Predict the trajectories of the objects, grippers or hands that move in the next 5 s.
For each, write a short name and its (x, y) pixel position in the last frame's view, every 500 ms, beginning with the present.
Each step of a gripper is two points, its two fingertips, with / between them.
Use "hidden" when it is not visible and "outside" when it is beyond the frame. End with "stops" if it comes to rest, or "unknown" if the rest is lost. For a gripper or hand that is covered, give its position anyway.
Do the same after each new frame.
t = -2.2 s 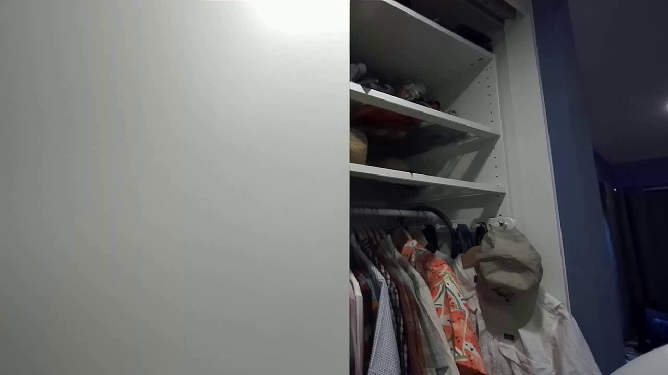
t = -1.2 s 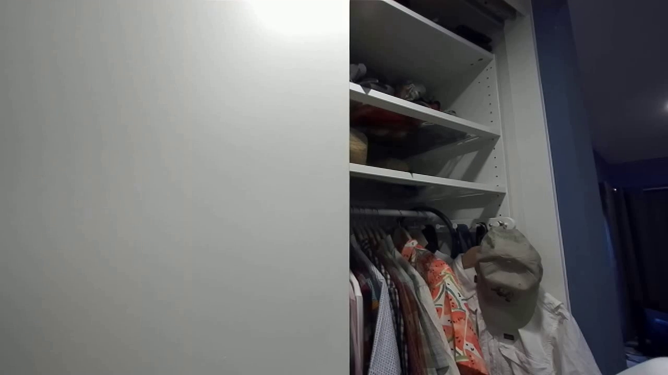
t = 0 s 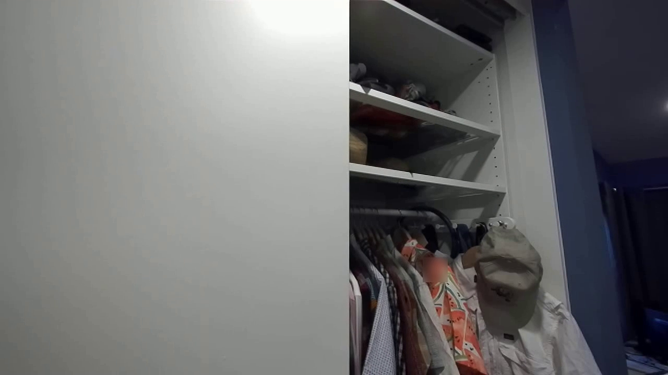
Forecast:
orange watermelon-print shirt: (448, 307) (455, 305) (473, 299) (469, 301) (467, 301) (462, 299) (458, 298) (459, 298) (459, 299) (457, 301) (454, 303)
pale grey-green shirt: (427, 312) (437, 309) (457, 300) (452, 302) (447, 298) (444, 298) (440, 299) (442, 298) (443, 297) (441, 301) (436, 309)
gripper: outside outside outside outside (462, 365)/(457, 365) (438, 350)/(433, 350) (430, 365)/(425, 365) outside (435, 298)/(430, 299) (430, 300)/(426, 301) (422, 290)/(418, 292)

